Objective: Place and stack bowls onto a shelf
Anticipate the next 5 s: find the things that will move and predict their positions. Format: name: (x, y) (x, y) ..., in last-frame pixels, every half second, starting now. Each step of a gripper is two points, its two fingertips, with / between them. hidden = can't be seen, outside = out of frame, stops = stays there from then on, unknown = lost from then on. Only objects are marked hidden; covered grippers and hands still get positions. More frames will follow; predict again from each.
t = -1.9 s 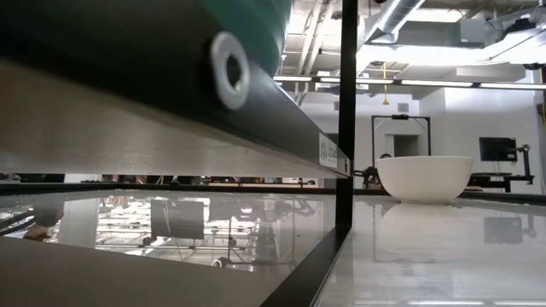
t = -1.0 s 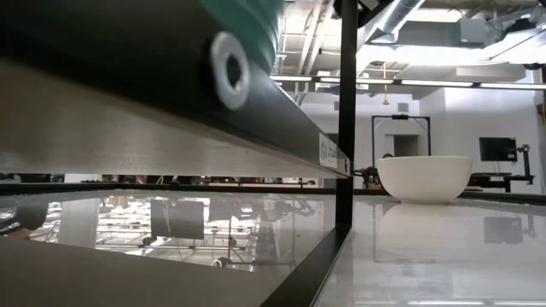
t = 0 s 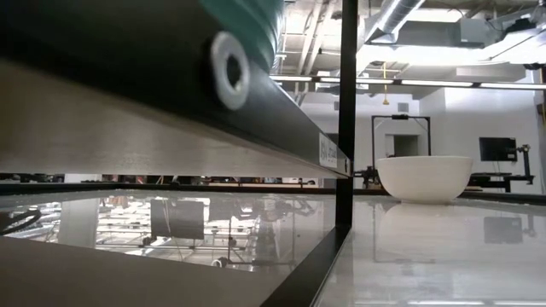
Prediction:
white bowl: (424, 178) (424, 178) (424, 178) (412, 178) (388, 155) (328, 92) (289, 38) hidden hidden hidden hidden
black robot gripper: outside (329, 43)/(334, 38) (398, 149)/(401, 155) (399, 170)/(400, 170) (382, 158)/(383, 156) (336, 99)/(335, 97) (310, 50)/(309, 48) outside outside outside outside

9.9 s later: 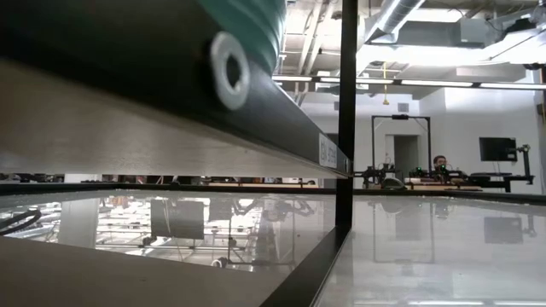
green ribbed bowl: (236, 25) (236, 25) (236, 25) (236, 25) (236, 25) (236, 25) (236, 25) (236, 25) (230, 25) (224, 26) (224, 26)
black robot gripper: outside outside outside outside outside outside (438, 32)/(442, 34) (437, 44)/(441, 47) (436, 62)/(440, 65) (435, 78)/(439, 80) (435, 78)/(439, 80)

